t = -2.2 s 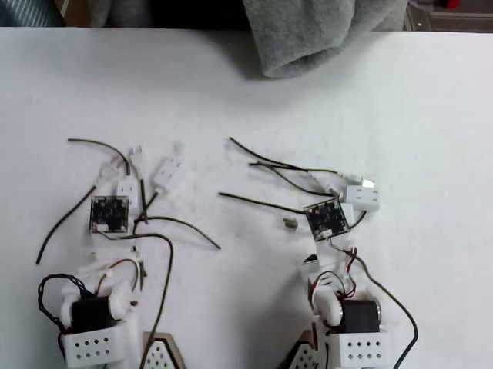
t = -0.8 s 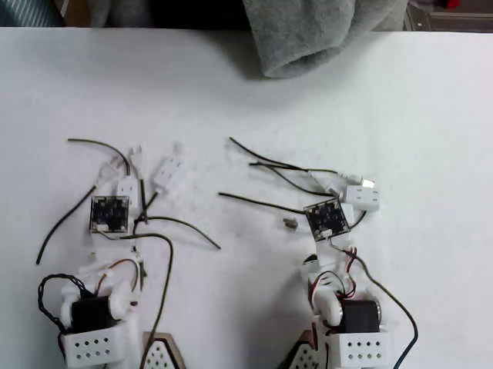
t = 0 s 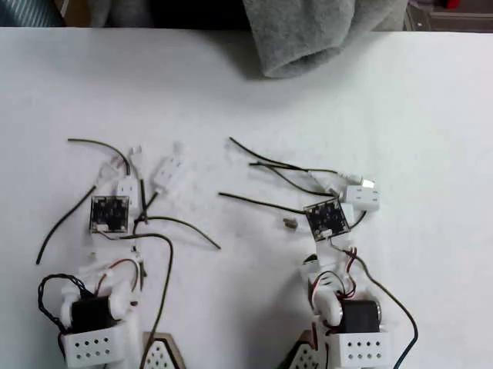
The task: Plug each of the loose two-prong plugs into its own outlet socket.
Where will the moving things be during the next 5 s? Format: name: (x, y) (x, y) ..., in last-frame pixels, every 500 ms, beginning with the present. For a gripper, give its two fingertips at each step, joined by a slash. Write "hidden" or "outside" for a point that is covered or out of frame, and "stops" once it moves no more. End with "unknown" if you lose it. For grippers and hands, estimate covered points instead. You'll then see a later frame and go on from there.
right gripper: (311, 257)/(317, 254) (311, 257)/(317, 254) (311, 257)/(317, 254) (311, 257)/(317, 254) (310, 257)/(316, 254) (307, 256)/(312, 254) (327, 230)/(333, 229) (351, 194)/(357, 193) (317, 200)/(324, 196) (325, 194)/(332, 189) (340, 193)/(357, 192)

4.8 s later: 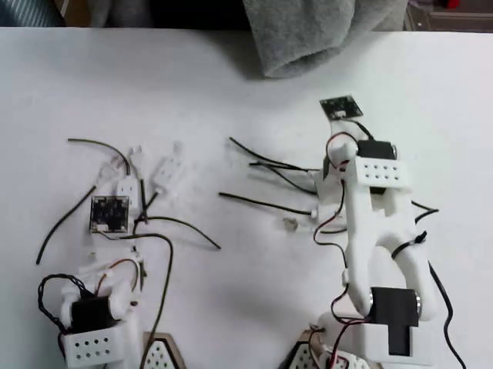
left gripper: (113, 254)/(119, 254) (113, 254)/(119, 254) (115, 254)/(120, 254) (106, 235)/(111, 235) (82, 184)/(87, 183) (87, 174)/(92, 174) (88, 171)/(96, 173) (88, 172)/(101, 178) (88, 172)/(105, 182) (94, 168)/(112, 181) (99, 167)/(114, 179)
right gripper: (333, 193)/(347, 189) (350, 194)/(373, 197) (357, 194)/(378, 202) stops

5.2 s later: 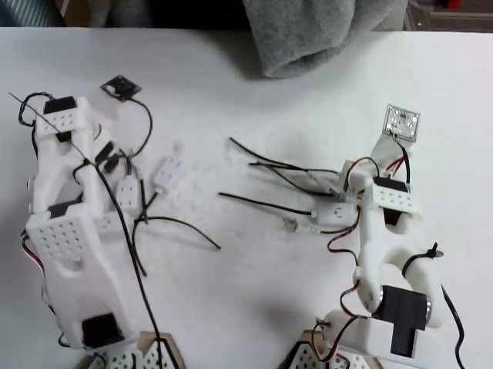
white two-prong plug: (107, 174) (100, 164) (88, 151) (113, 162) (154, 183) (194, 174) (182, 159) (195, 165) (232, 179) stops
left gripper: (100, 168)/(113, 179) (93, 160)/(105, 170) (82, 148)/(92, 157) (107, 159)/(117, 167) (148, 182)/(158, 188) (187, 167)/(208, 176) (173, 158)/(196, 162) (184, 160)/(207, 167) (221, 173)/(241, 182) (224, 172)/(243, 183) (229, 171)/(246, 184)
right gripper: (354, 194)/(375, 201) (354, 194)/(375, 201) (354, 194)/(375, 201) (354, 194)/(375, 201) (354, 194)/(375, 201) (354, 194)/(375, 201) (362, 177)/(386, 183) (238, 145)/(264, 129) (213, 170)/(218, 165) (223, 157)/(229, 153) (252, 140)/(257, 137)

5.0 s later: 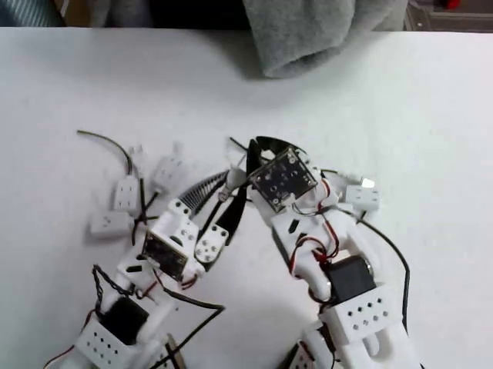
white two-prong plug: (235, 178) (233, 172) (232, 165) (230, 161) (229, 159) (228, 156) (169, 145) (110, 135) (88, 148) (67, 161) (49, 172)
left gripper: (229, 171)/(246, 184) (225, 168)/(242, 180) (221, 165)/(238, 175) (218, 164)/(235, 172) (217, 164)/(231, 171) (215, 164)/(228, 170) (159, 153)/(172, 156) (103, 143)/(116, 143) (82, 155)/(94, 153) (61, 166)/(72, 163) (44, 175)/(55, 171)
right gripper: (252, 140)/(257, 137) (253, 142)/(260, 138) (255, 143)/(262, 139) (254, 146)/(261, 142) (252, 150)/(259, 145) (250, 154)/(257, 148) (255, 159)/(263, 154) (261, 164)/(269, 160) (224, 168)/(234, 166) (187, 171)/(200, 173) (158, 175)/(174, 178)

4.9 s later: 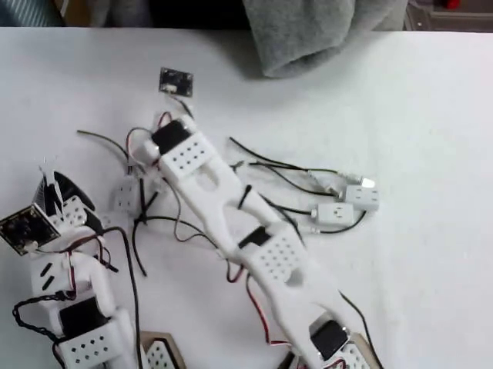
white outlet socket: (169, 174) (169, 174) (169, 173) (171, 171) (174, 171) (177, 173) (203, 184) (203, 184) (203, 184) (207, 183) (211, 182)
right gripper: (157, 175)/(173, 178) (159, 175)/(178, 179) (160, 174)/(180, 178) (173, 173)/(191, 176) (183, 175)/(200, 172) (159, 178)/(175, 172) (187, 178)/(204, 175) (188, 171)/(206, 168) (191, 178)/(208, 180) (193, 180)/(210, 183) (194, 182)/(213, 185)

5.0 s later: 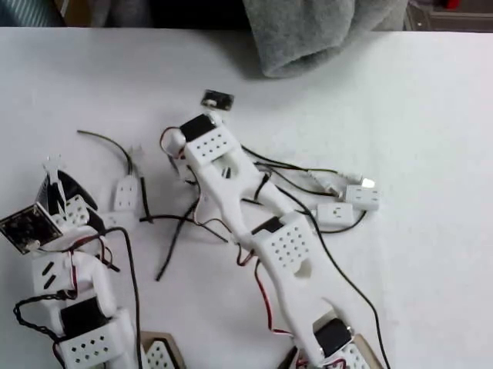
white two-prong plug: (53, 168) (53, 168) (58, 170) (80, 170) (104, 167) (112, 164) (126, 172) (149, 195) (159, 204) (164, 208) (163, 209)
left gripper: (48, 174)/(59, 170) (48, 174)/(59, 170) (53, 173)/(64, 169) (74, 171)/(86, 169) (98, 169)/(109, 168) (106, 162)/(117, 160) (119, 167)/(131, 168) (142, 192)/(153, 197) (152, 200)/(162, 208) (156, 204)/(165, 213) (156, 204)/(164, 214)
right gripper: (194, 182)/(213, 185) (190, 176)/(207, 174) (221, 146)/(240, 142) (295, 149)/(315, 150) (324, 190)/(344, 195) (323, 199)/(343, 203) (323, 204)/(343, 208) stops

